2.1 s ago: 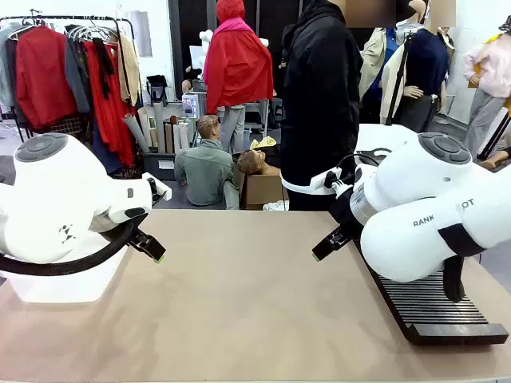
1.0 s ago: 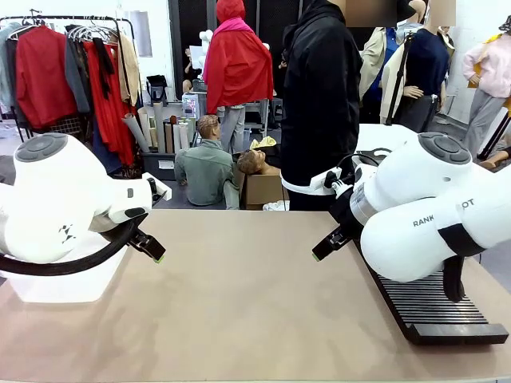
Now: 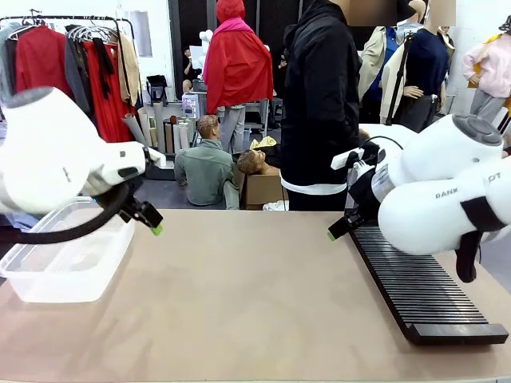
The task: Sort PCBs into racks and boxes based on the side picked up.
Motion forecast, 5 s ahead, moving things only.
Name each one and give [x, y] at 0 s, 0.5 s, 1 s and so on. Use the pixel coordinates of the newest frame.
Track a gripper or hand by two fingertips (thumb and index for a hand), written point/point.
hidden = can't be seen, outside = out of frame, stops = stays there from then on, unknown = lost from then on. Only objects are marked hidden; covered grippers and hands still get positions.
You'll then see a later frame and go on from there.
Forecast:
green circuit board: hidden hidden hidden hidden hidden [269, 177] [245, 182] [246, 180] [249, 177] [251, 176] [253, 175]
green circuit board: hidden hidden hidden hidden hidden [309, 176] [288, 184] [288, 186] [286, 188] [281, 190] [275, 192]
dark brown tray: hidden hidden [385, 143] [365, 151] [331, 164] [295, 177] [273, 184] [272, 187] [270, 189] [264, 191] [258, 193]
hand on the left: outside outside [394, 146]/[398, 153] [360, 153]/[362, 160] [302, 165]/[302, 172] [254, 168]/[246, 174] [247, 172]/[227, 176] [251, 174]/[233, 175] [252, 169]/[239, 171] [253, 167]/[241, 170] [255, 165]/[243, 169]
hand on the right: [364, 136]/[369, 139] [363, 133]/[369, 135] [362, 130]/[370, 130] [359, 136]/[367, 138] [354, 148]/[364, 154] [341, 165]/[349, 173] [329, 179]/[333, 186] [330, 183]/[333, 189] [328, 184]/[331, 189] [322, 184]/[326, 190] [316, 185]/[320, 190]
robot's left gripper: [158, 233]/[132, 220] [128, 192]/[103, 191] [105, 180]/[87, 186] [67, 168]/[57, 179] [58, 160]/[48, 173] stops
robot's right gripper: [357, 221]/[331, 235] [366, 200]/[341, 207] [401, 185]/[379, 183] [438, 179]/[420, 172] [464, 182]/[452, 172] [470, 173]/[461, 161] stops

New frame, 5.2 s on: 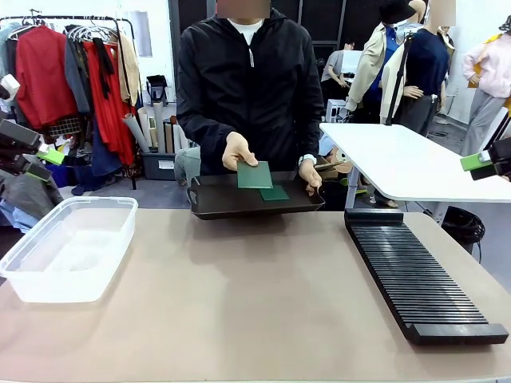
green circuit board: [254, 175] [255, 179] [256, 183] [257, 185] [258, 187] [258, 188] [255, 187] [253, 187] [250, 189] [249, 191] [250, 193]
hand on the left: [255, 164]/[244, 169] [256, 169]/[244, 173] [258, 172]/[245, 176] [259, 174]/[246, 177] [260, 175]/[246, 178] [260, 176]/[247, 179] [257, 175]/[244, 178] [255, 175]/[242, 178] [253, 176]/[241, 179] stops
hand on the right: [314, 185]/[318, 191] [316, 188]/[320, 193] [318, 190]/[322, 195] stops
robot's left gripper: [61, 162]/[50, 175] [77, 162]/[67, 177] [117, 162]/[109, 182] [148, 170]/[143, 194] [168, 172]/[167, 198] [189, 179]/[189, 203] [212, 181]/[212, 204] [234, 182]/[231, 204] [246, 183]/[242, 205] [250, 181]/[246, 202] [255, 188]/[252, 201]

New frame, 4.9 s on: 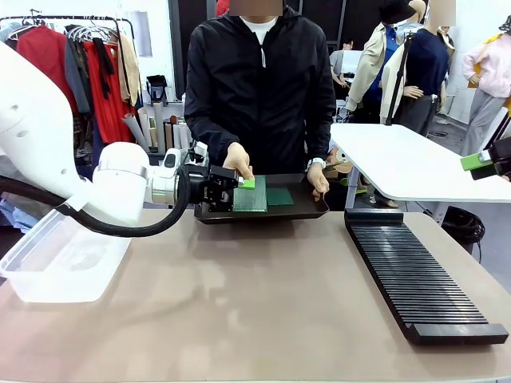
green circuit board: [250, 193] [250, 193] [250, 192] [251, 191] [251, 191] [251, 191] [251, 191] [250, 190] [238, 184] [192, 175] [138, 183]
green circuit board: [278, 196] [278, 196] [277, 196] [275, 195] [276, 198] [279, 200] [284, 200] [287, 196] [289, 193] stops
dark brown tray: [261, 199] [261, 199] [259, 198] [258, 198] [259, 200] [261, 203] [266, 201] [270, 197] [271, 193] stops
hand on the left: [252, 179]/[240, 181] [252, 179]/[239, 181] [252, 177]/[239, 179] [252, 176]/[239, 178] [249, 170]/[238, 175] [244, 162]/[236, 171] outside outside [208, 177]/[205, 188] [206, 182]/[203, 193] [205, 183]/[201, 194]
hand on the right: [321, 190]/[325, 195] [320, 190]/[324, 195] [319, 189]/[323, 194] [318, 188]/[322, 193] [319, 190]/[322, 196] [323, 194]/[325, 199] [328, 195]/[331, 199] [330, 190]/[333, 195] [331, 187]/[334, 192] stops
robot's left gripper: [254, 187]/[251, 202] [255, 192]/[254, 197] [254, 195]/[254, 195] [254, 195]/[254, 195] [254, 195]/[254, 195] [254, 195]/[254, 195] [254, 195]/[254, 195] [254, 195]/[254, 195] [246, 190]/[246, 190] [202, 179]/[202, 179] [141, 177]/[140, 178]

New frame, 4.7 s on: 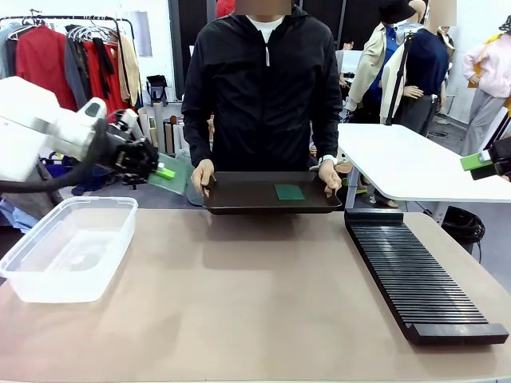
green circuit board: [168, 173] [118, 190] [85, 204] [82, 215] [86, 229] [89, 239] [89, 248] [86, 251] [85, 253] [84, 261] [84, 261]
green circuit board: [290, 192] [290, 191] [290, 191] [290, 191] [289, 191] [290, 191] [292, 192] [296, 193] [296, 189] [296, 186] [288, 180]
hand on the right: [332, 186]/[335, 192] [333, 185]/[336, 192] [333, 185]/[336, 191] [332, 185]/[335, 191] [322, 182]/[330, 189] [297, 176]/[316, 185] [281, 178]/[309, 186] [285, 186]/[310, 191] [287, 185]/[310, 183] [293, 178]/[307, 178] [287, 171]/[300, 173]
robot's left gripper: [176, 177]/[176, 178] [117, 186]/[116, 187] [84, 206]/[83, 206] [82, 216]/[81, 216] [89, 229]/[88, 230] [97, 243]/[96, 243] [90, 254]/[89, 255] [92, 255]/[87, 257] [97, 241]/[76, 247] [100, 229]/[67, 235] [100, 229]/[66, 234]

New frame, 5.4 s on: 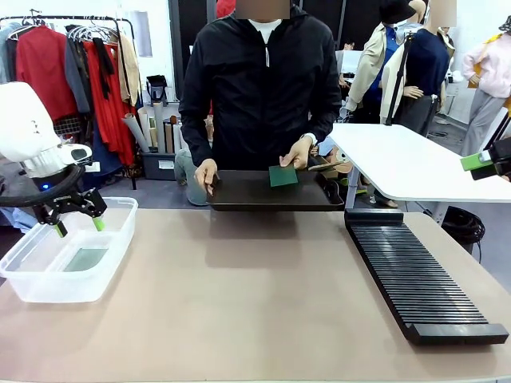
green circuit board: [283, 176] [279, 159] [275, 143] [273, 136] [269, 152] [265, 167] [263, 178] stops
hand on the left: [208, 183]/[205, 192] [208, 182]/[204, 191] [207, 181]/[204, 191] [206, 180]/[203, 190] [205, 180]/[202, 190] [204, 180]/[201, 190] [203, 180]/[200, 188] stops
hand on the right: [283, 165]/[294, 168] [278, 150]/[289, 156] [274, 136]/[284, 144] [271, 130]/[278, 141] [267, 142]/[279, 150] [265, 156]/[278, 163] [263, 165]/[276, 171] stops
robot's left gripper: [100, 230]/[66, 235] [100, 230]/[66, 235] [123, 203]/[95, 216] [126, 179]/[106, 197] [96, 164]/[85, 183] [91, 156]/[83, 175] [91, 155]/[82, 175] [108, 148]/[102, 170] [145, 156]/[137, 176] [170, 165]/[166, 185] [194, 164]/[191, 185]

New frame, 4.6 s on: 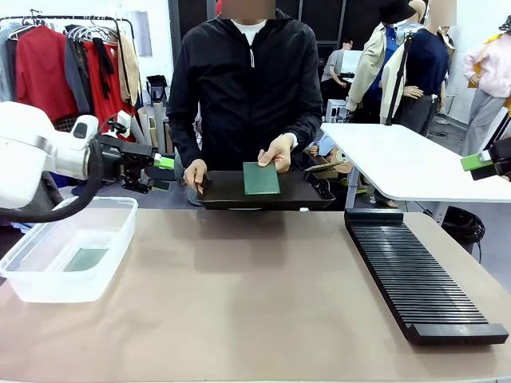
robot's left gripper: [174, 167]/[171, 186] [200, 166]/[197, 187] [221, 172]/[218, 193] [236, 170]/[233, 191] [254, 174]/[251, 195] [260, 174]/[256, 195] [267, 175]/[263, 191] [269, 182]/[267, 187] stops

